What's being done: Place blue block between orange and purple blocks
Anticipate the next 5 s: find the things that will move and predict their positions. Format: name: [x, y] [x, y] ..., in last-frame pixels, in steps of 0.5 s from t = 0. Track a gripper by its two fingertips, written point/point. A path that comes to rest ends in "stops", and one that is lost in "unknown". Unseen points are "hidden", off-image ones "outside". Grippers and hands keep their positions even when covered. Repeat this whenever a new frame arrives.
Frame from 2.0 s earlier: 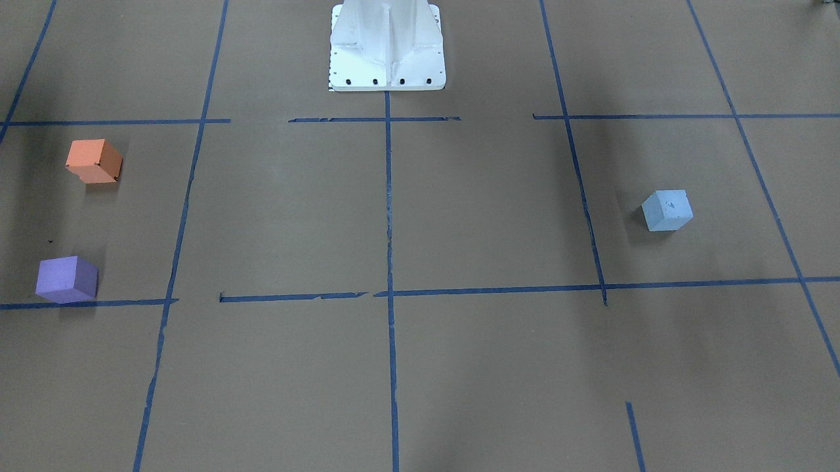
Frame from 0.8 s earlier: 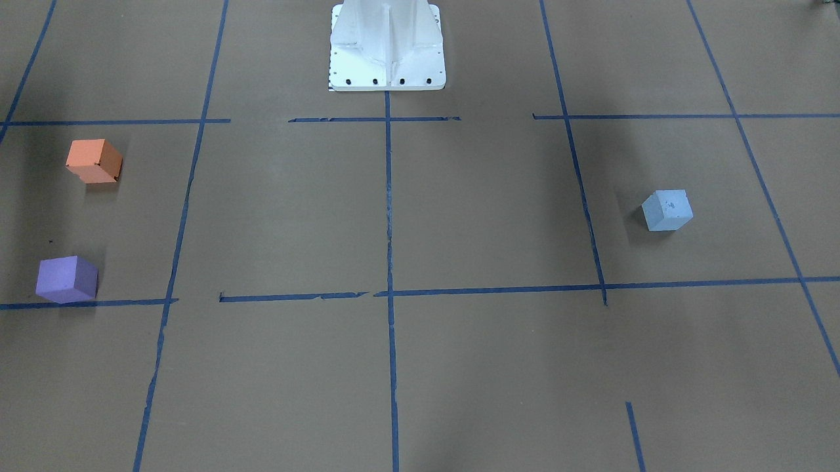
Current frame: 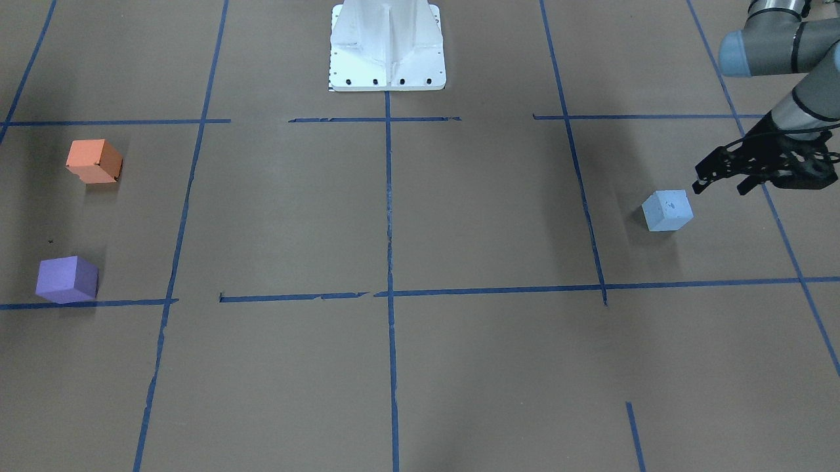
light blue block: [667, 210] [667, 210] [667, 210] [667, 210] [614, 210] [562, 211] [502, 211] [436, 210] [393, 210] stops
robot's left gripper: [735, 190]/[693, 189] [704, 196]/[663, 195] [692, 201]/[651, 201] [685, 208]/[646, 208] [671, 209]/[647, 209] [605, 215]/[579, 216] [488, 204]/[462, 206] [415, 206]/[391, 208] [399, 207]/[372, 208] [419, 210]/[372, 213] [519, 217]/[468, 216]

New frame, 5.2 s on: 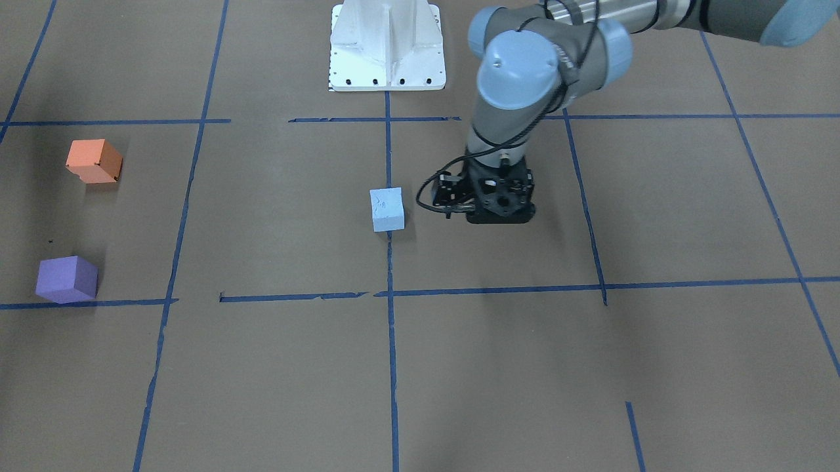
robot's left gripper: [580, 227]/[527, 224] [767, 233]/[711, 223] outside/[827, 170] outside/[828, 151] stops
robot's right gripper: outside [67, 205]/[4, 220] [217, 188]/[159, 200] [352, 175]/[299, 181] [416, 192]/[366, 194] [415, 207]/[368, 208] [409, 215]/[364, 216] [405, 223]/[376, 224] [378, 226]/[350, 226] [267, 236]/[237, 239] [154, 237]/[124, 240]

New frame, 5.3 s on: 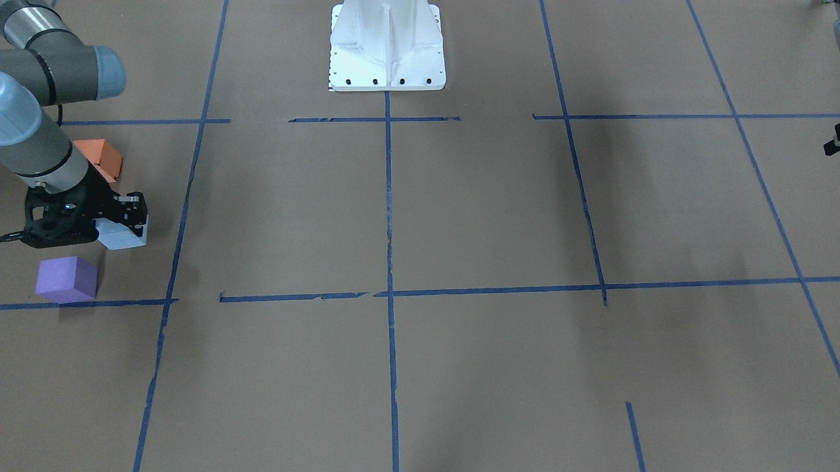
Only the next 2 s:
light blue block: [122, 227] [87, 217] [75, 214] stops
robot's right gripper: [118, 225]/[89, 227] [97, 219]/[68, 220] [102, 219]/[54, 222] [47, 215]/outside outside

